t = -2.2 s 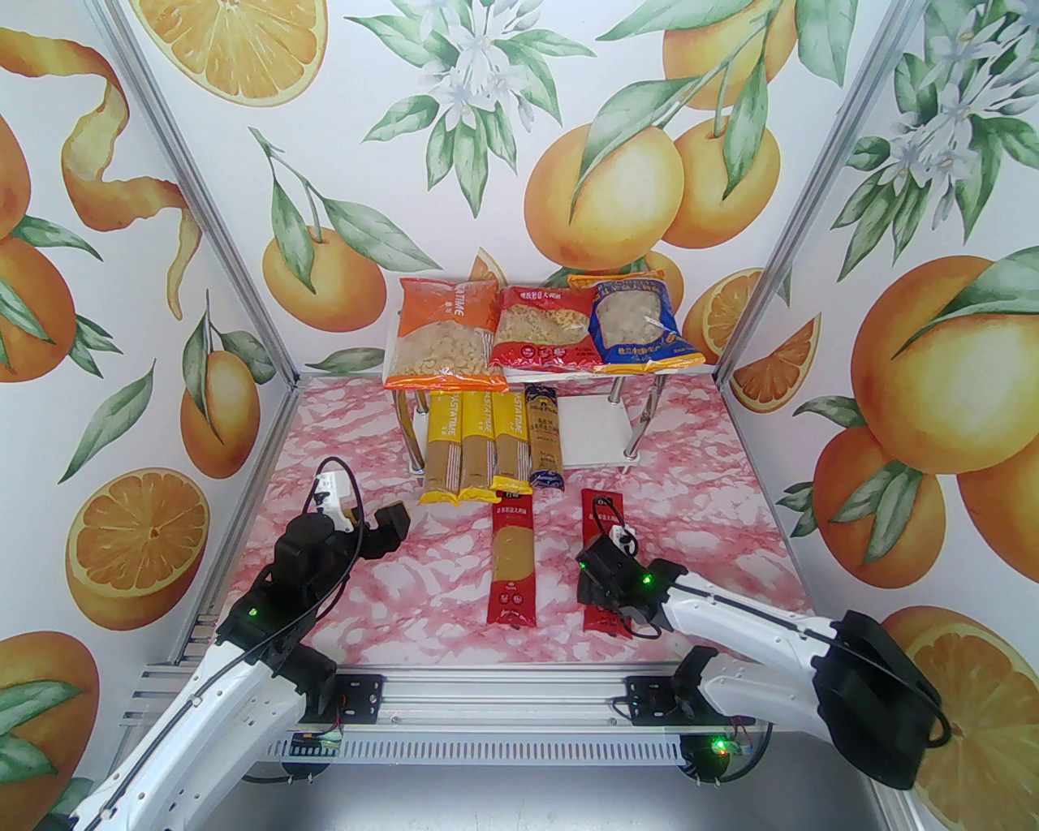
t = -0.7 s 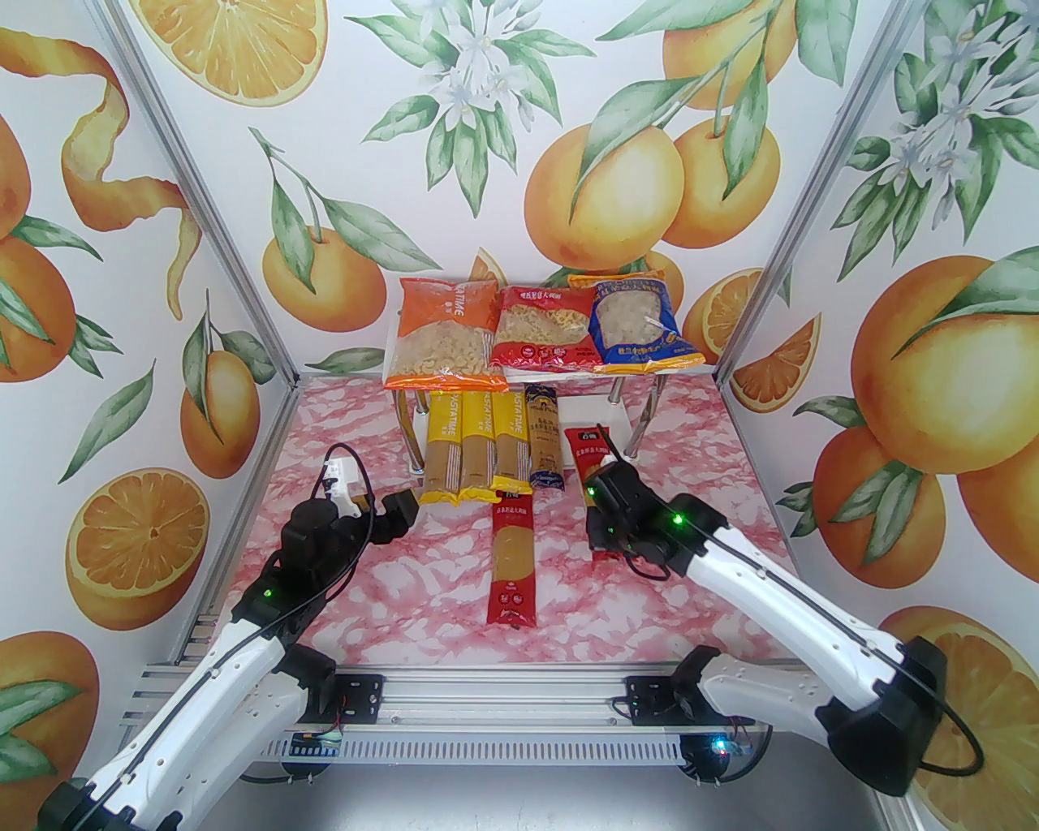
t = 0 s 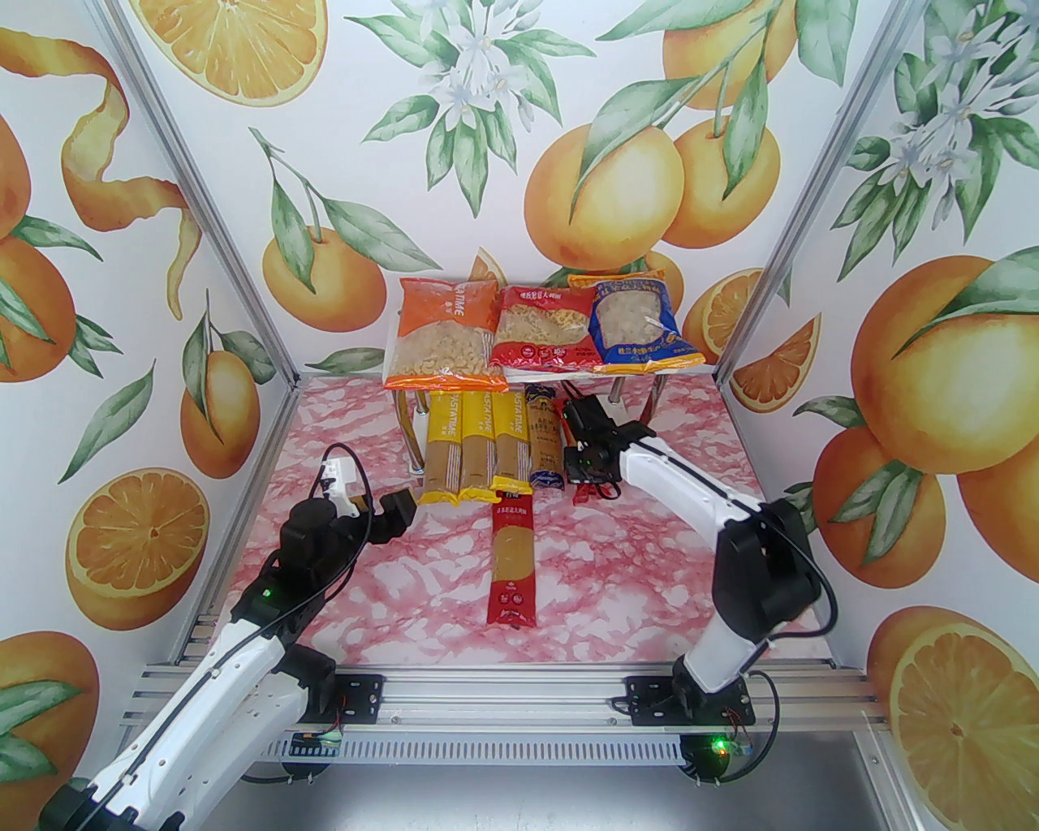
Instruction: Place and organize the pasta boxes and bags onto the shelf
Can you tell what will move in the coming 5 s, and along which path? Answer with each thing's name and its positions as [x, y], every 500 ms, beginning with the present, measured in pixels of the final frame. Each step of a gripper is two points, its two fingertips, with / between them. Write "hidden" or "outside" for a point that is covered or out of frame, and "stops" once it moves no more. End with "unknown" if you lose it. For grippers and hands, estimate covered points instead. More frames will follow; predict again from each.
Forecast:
left gripper: [359, 500]/[406, 495] [354, 503]/[403, 497] [353, 504]/[402, 497] [352, 505]/[401, 498] [352, 505]/[400, 499] [350, 506]/[399, 501] [348, 507]/[397, 502] [347, 508]/[395, 503] stops
right gripper: [567, 464]/[597, 463] [562, 446]/[591, 444] [559, 442]/[593, 442] [558, 441]/[597, 441] [553, 463]/[593, 463] [527, 516]/[571, 516] [501, 570]/[548, 570] [492, 597]/[539, 595] [498, 598]/[543, 593] stops

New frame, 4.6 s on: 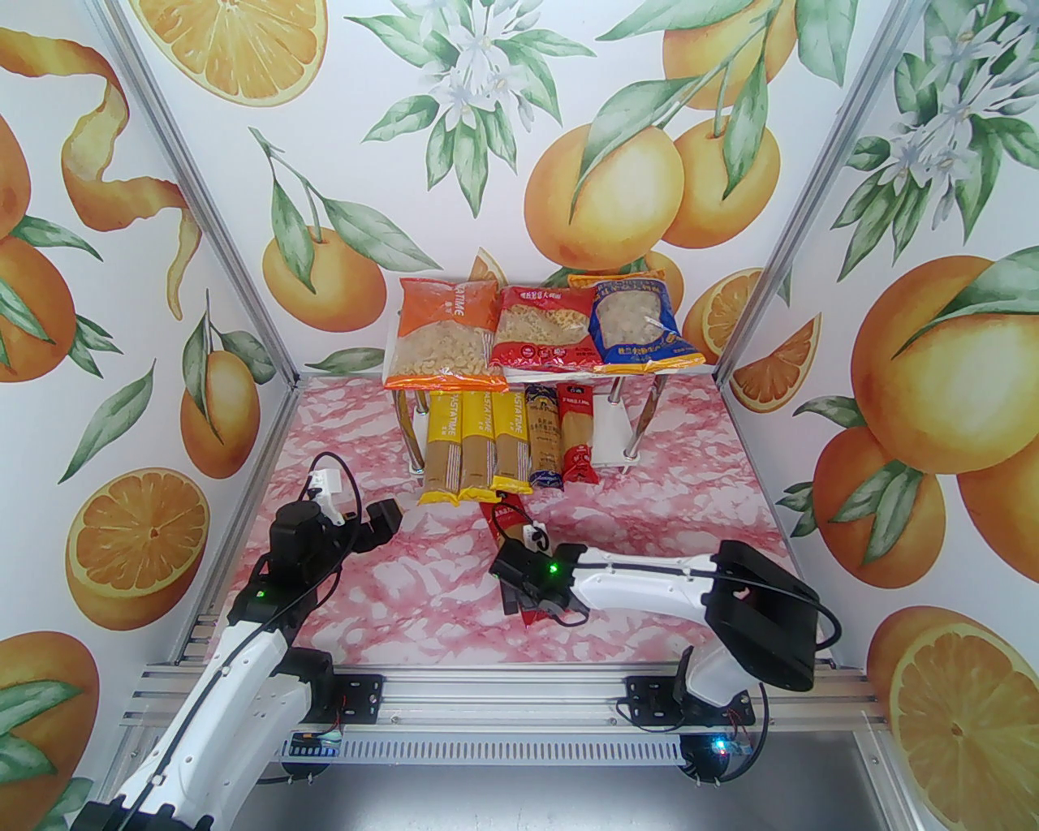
red spaghetti pack: [519, 557] [521, 558] [521, 555] [550, 558] [578, 562] [607, 565] [644, 484] [628, 470] [620, 448] [617, 440] [615, 436]
right gripper: [507, 601]/[547, 591] [502, 596]/[544, 586] [515, 591]/[549, 584] [549, 604]/[583, 598] [584, 617]/[618, 611] [618, 630]/[653, 625] [633, 557]/[667, 552] [621, 524]/[655, 521] [613, 480]/[645, 477] [609, 467]/[641, 464] [605, 463]/[638, 460]

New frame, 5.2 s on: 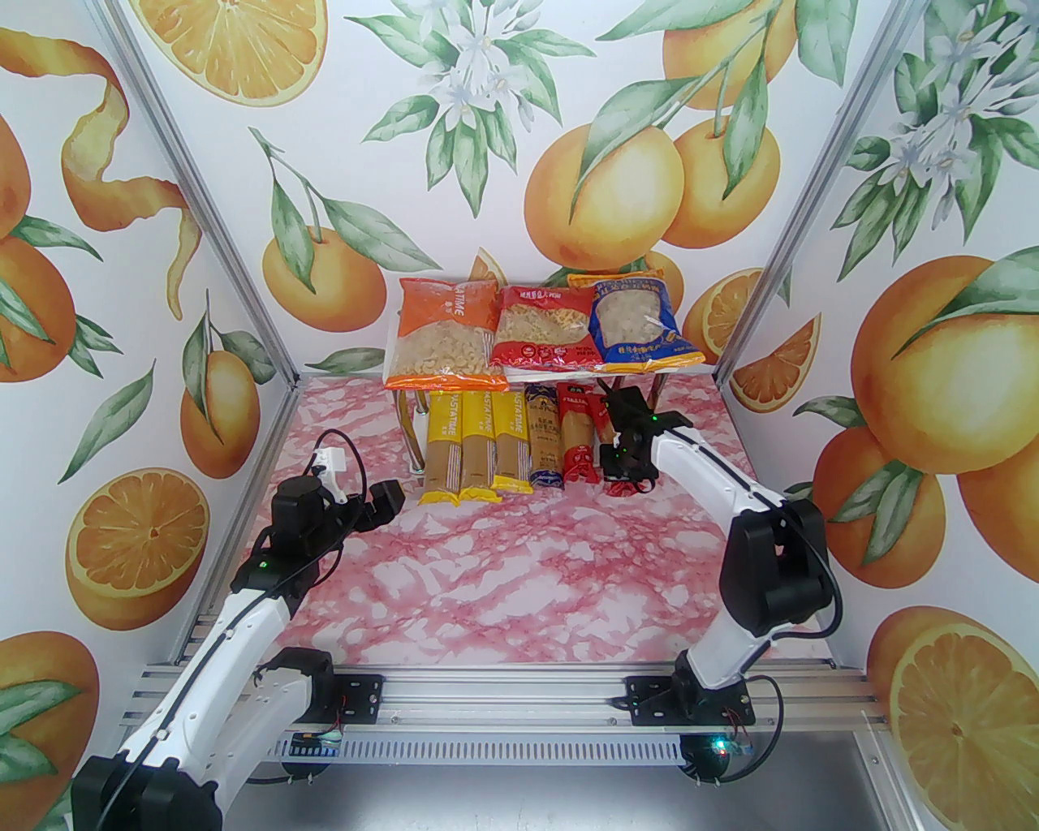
red spaghetti pack: [614, 435] [613, 432] [611, 430] [610, 427] [612, 422] [612, 417] [609, 410] stops
right gripper: [604, 461]/[636, 458] [603, 459]/[635, 456] [602, 458]/[633, 454] [601, 456]/[632, 453] [601, 458]/[627, 454] [598, 451]/[623, 448] [599, 447]/[623, 444] [599, 435]/[625, 431] [597, 433]/[623, 428] [596, 432]/[622, 427] [597, 423]/[625, 418]

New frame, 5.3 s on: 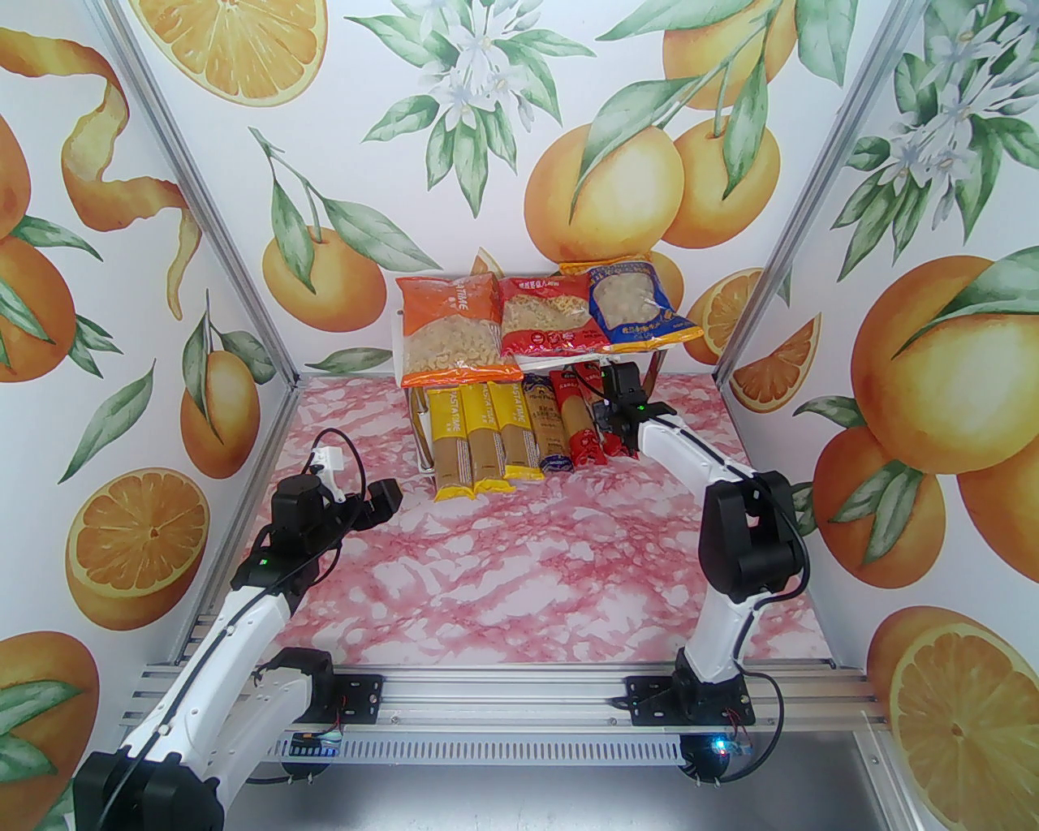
red spaghetti pack: [604, 407] [604, 407] [604, 407] [604, 407] [604, 407] [605, 413] [609, 426] stops
blue pasta bag: [630, 303] [630, 303] [630, 303] [630, 303] [630, 303] [633, 309] [640, 320] stops
left gripper: [346, 490]/[393, 484] [346, 487]/[395, 480] [380, 477]/[422, 474] [399, 453]/[433, 450] [407, 441]/[432, 438] [417, 440]/[426, 439] [412, 443]/[423, 443] [399, 451]/[416, 452] [369, 468]/[408, 465] [357, 485]/[399, 483] [354, 489]/[396, 486]
right gripper: [597, 417]/[627, 412] [606, 424]/[636, 419] [644, 424]/[677, 422] [632, 411]/[664, 409] [627, 398]/[654, 399] [634, 407]/[646, 407] [637, 421]/[649, 421] [640, 428]/[656, 428] [638, 432]/[674, 432] [630, 461]/[671, 461] [602, 469]/[633, 467]

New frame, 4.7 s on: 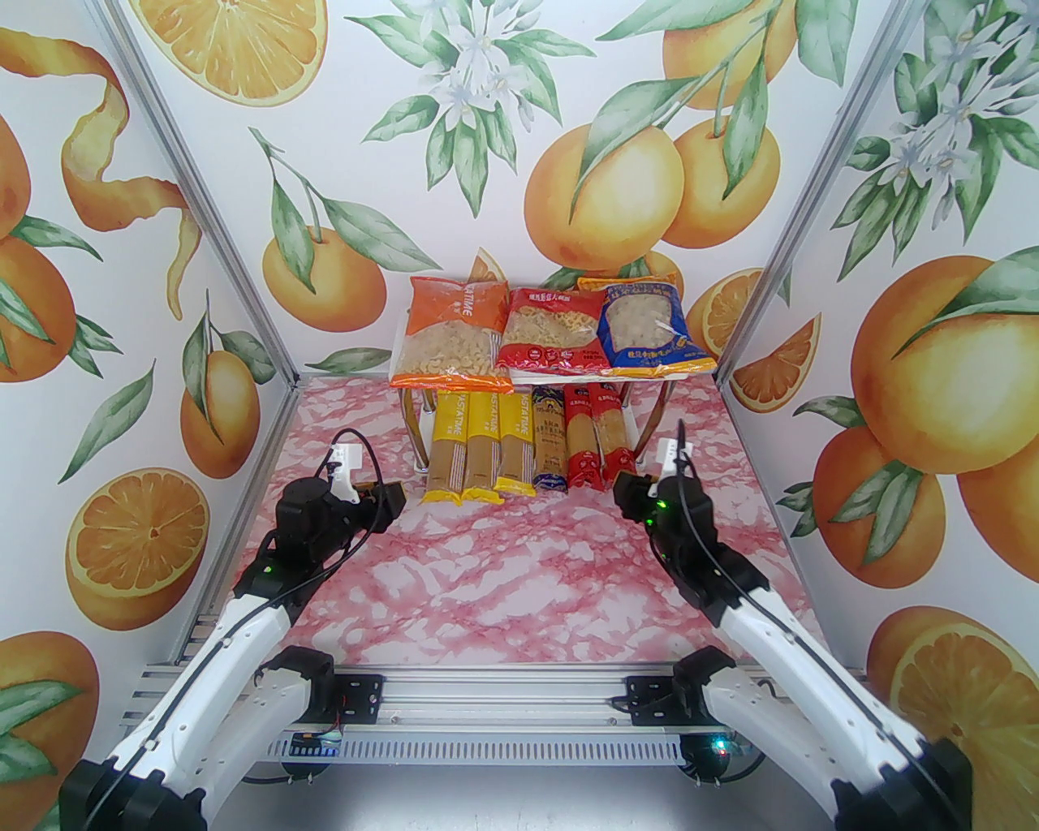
right gripper: [622, 482]/[661, 480] [589, 461]/[614, 458] [574, 446]/[593, 442] [561, 433]/[576, 430] [560, 431]/[573, 429] [557, 430]/[570, 428] [552, 430]/[565, 428] [552, 430]/[565, 428] [558, 431]/[571, 430] [555, 439]/[568, 437] [559, 457]/[572, 453]

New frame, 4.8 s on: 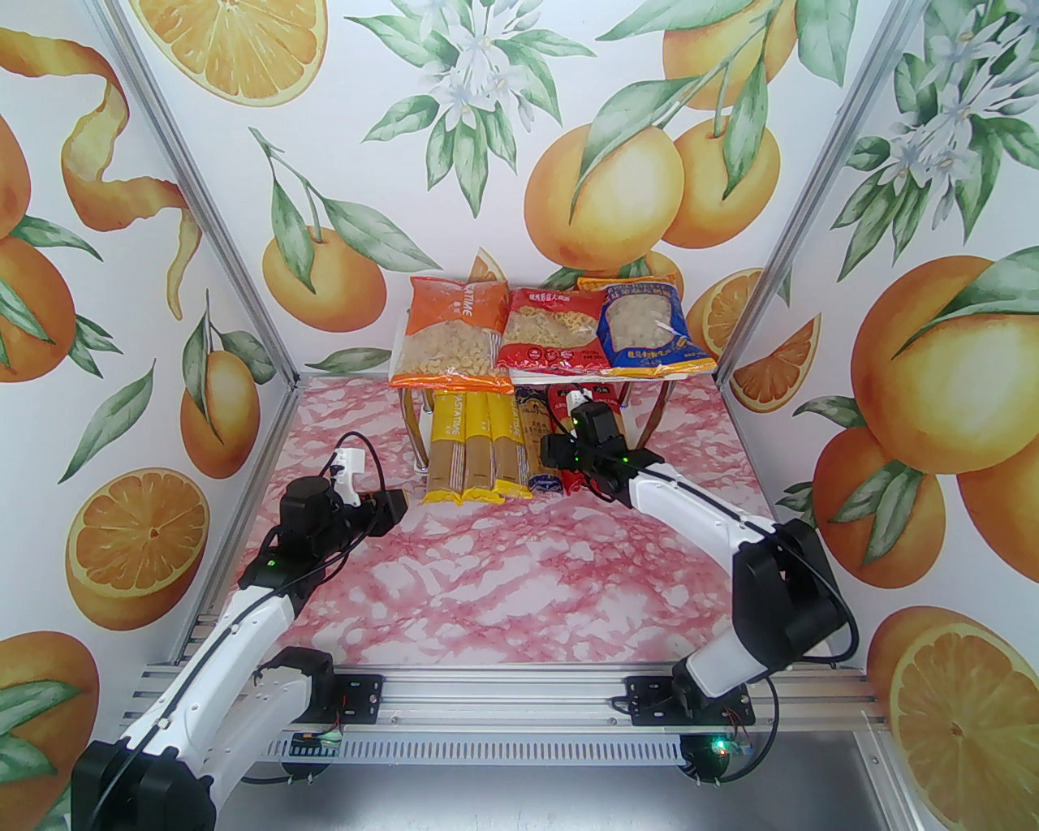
left gripper: [357, 495]/[399, 492] [349, 498]/[393, 494] [333, 494]/[377, 488] [324, 491]/[368, 483] [327, 492]/[371, 487] stops
right gripper: [545, 446]/[558, 443] [579, 472]/[592, 469] [623, 494]/[636, 490] [613, 503]/[626, 498] [533, 484]/[546, 480] [497, 459]/[509, 456] [491, 446]/[502, 443] [487, 437]/[498, 433] [492, 434]/[504, 431] [498, 431]/[509, 428] [500, 428]/[511, 425]

